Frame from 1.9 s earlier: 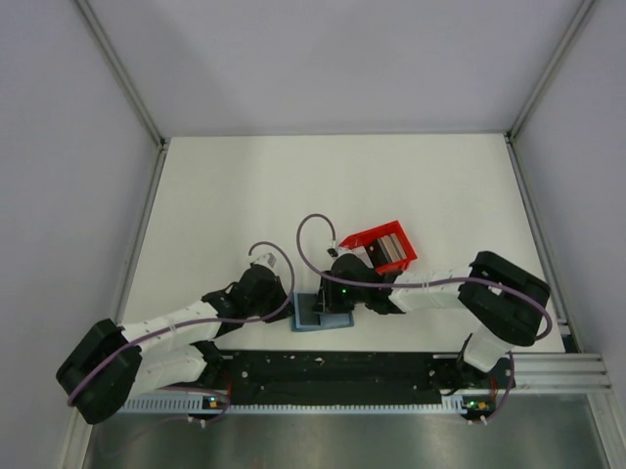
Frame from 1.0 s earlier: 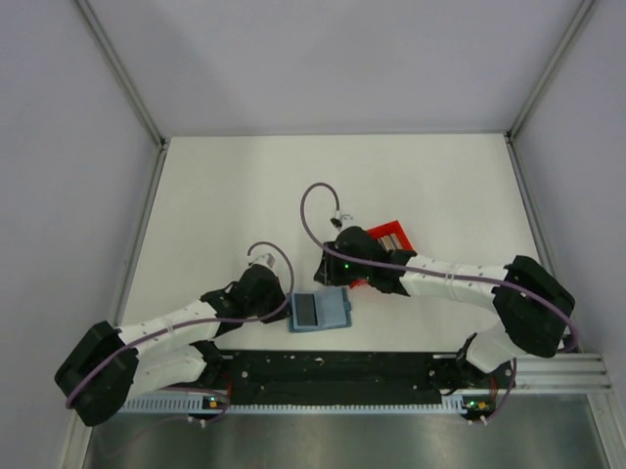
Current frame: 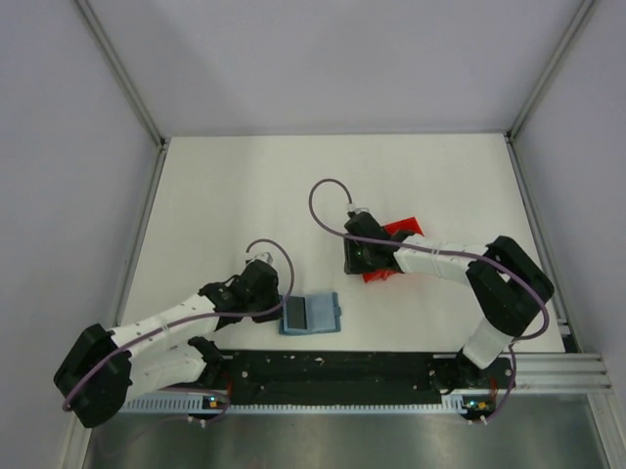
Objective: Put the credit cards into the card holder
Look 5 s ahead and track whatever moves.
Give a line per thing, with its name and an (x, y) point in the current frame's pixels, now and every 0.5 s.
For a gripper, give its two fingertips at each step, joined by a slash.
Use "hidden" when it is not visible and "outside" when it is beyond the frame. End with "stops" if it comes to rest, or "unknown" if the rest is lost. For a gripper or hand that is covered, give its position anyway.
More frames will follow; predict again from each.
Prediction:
robot's left gripper: (284, 315)/(284, 315) (282, 303)/(282, 303) (280, 301)/(280, 301) (280, 301)/(280, 301) (280, 301)/(280, 301) (279, 302)/(279, 302) (281, 302)/(281, 302) (281, 303)/(281, 303) (284, 305)/(284, 305) (299, 303)/(300, 302) (311, 307)/(315, 307)
robot's right gripper: (346, 269)/(353, 268) (338, 300)/(344, 296) (327, 304)/(330, 295) (326, 318)/(328, 308) (326, 319)/(328, 308) (323, 314)/(325, 307) (330, 314)/(332, 310) (327, 314)/(328, 310) (325, 312)/(326, 307) stops

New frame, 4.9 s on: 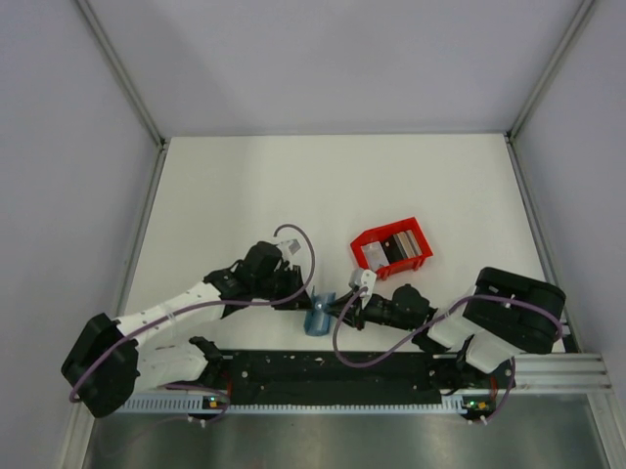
blue card holder: (319, 314) (322, 314) (326, 314) (329, 312) (334, 309) stops
robot's left gripper: (310, 307)/(314, 307) (313, 311)/(317, 311) (320, 310)/(325, 310) (320, 314)/(321, 314) (320, 313)/(320, 313) (322, 306)/(323, 306) (326, 306)/(327, 306) (310, 286)/(330, 287) (277, 281)/(308, 279) (291, 292)/(296, 291) (315, 295)/(315, 295)
robot's right gripper: (324, 308)/(325, 305) (327, 306)/(328, 304) (330, 304)/(331, 302) (337, 305)/(338, 303) (340, 299)/(343, 296) (344, 286)/(352, 282) (362, 296)/(370, 295) (360, 291)/(385, 293) (358, 261)/(385, 269) (357, 275)/(380, 275) (364, 296)/(381, 295)

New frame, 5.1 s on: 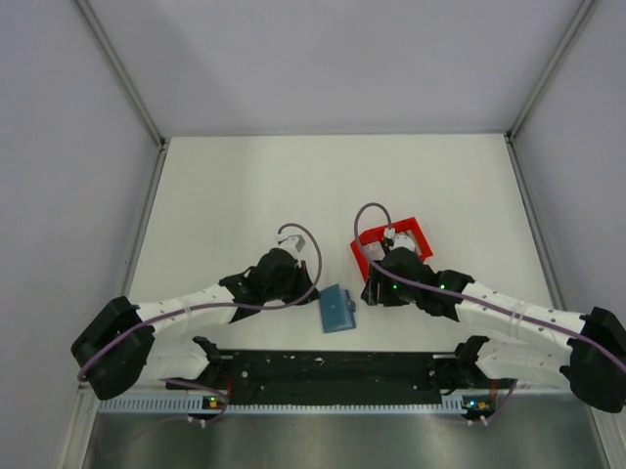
robot's left gripper: (319, 295)/(319, 295) (323, 301)/(323, 301) (327, 307)/(327, 307) (331, 306)/(331, 306) (332, 308)/(332, 308) (331, 307)/(331, 307) (331, 307)/(331, 307) (329, 301)/(329, 301) (316, 302)/(316, 302) (315, 304)/(315, 304) (320, 305)/(321, 305)
robot's right gripper: (363, 295)/(380, 295) (362, 296)/(380, 296) (360, 297)/(378, 297) (360, 298)/(377, 298) (353, 299)/(373, 299) (352, 306)/(373, 305) (361, 301)/(383, 301) (357, 308)/(380, 300) (357, 319)/(369, 295) (353, 323)/(360, 296) (349, 313)/(352, 292)

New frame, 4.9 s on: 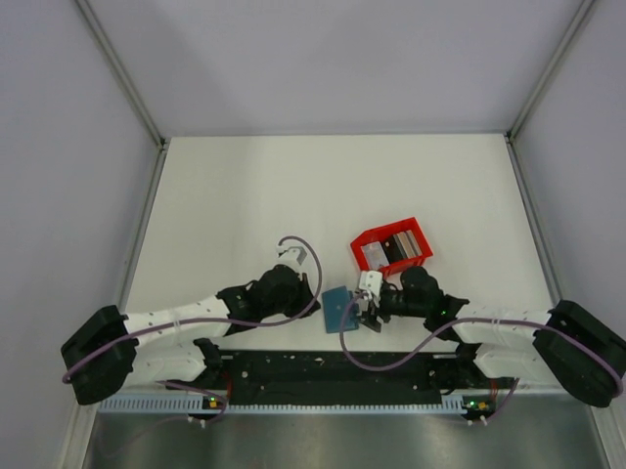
blue card holder: (338, 310) (339, 310) (342, 309) (344, 307) (346, 309) (347, 311) stops
robot's left gripper: (319, 305)/(319, 305) (324, 310)/(324, 310) (328, 311)/(328, 311) (331, 309)/(331, 309) (340, 310)/(340, 310) (343, 311)/(343, 311) (338, 300)/(339, 300) (336, 308)/(336, 308) (338, 308)/(338, 308) (339, 309)/(340, 309) (344, 314)/(344, 314)
robot's right gripper: (350, 316)/(355, 293) (350, 320)/(351, 302) (352, 311)/(353, 306) (356, 306)/(356, 302) (354, 309)/(356, 303) (358, 290)/(366, 282) (377, 299)/(380, 299) (375, 309)/(377, 310) (371, 309)/(373, 310) stops

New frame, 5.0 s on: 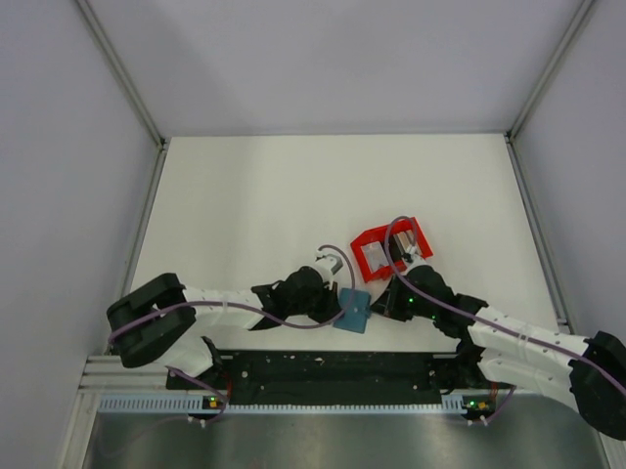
robot's right gripper: (370, 308)/(372, 308) (370, 306)/(372, 307) (366, 304)/(368, 304) (363, 303)/(364, 304) (364, 307)/(365, 307) (364, 307)/(364, 307) (362, 306)/(363, 306) stops

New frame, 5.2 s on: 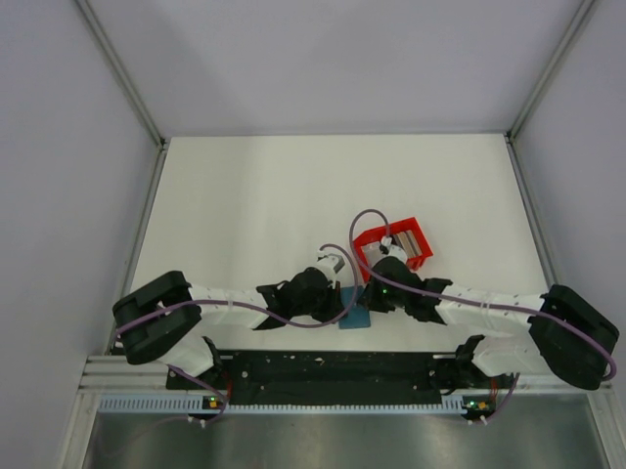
robot's left gripper: (347, 313)/(347, 313) (347, 313)/(347, 313) (346, 313)/(346, 313) (346, 313)/(346, 313) (346, 313)/(346, 313) (346, 313)/(346, 313) (346, 313)/(346, 313) (332, 305)/(334, 305) (326, 309)/(334, 311) (328, 305)/(334, 306) (316, 302)/(328, 303)
robot's right gripper: (358, 302)/(358, 302) (357, 302)/(358, 302) (357, 302)/(357, 302) (357, 303)/(357, 303) (357, 303)/(357, 303) (357, 303)/(357, 303) (351, 301)/(351, 301) (363, 302)/(365, 302) (368, 308)/(381, 309) (357, 311)/(369, 311) (347, 316)/(360, 315)

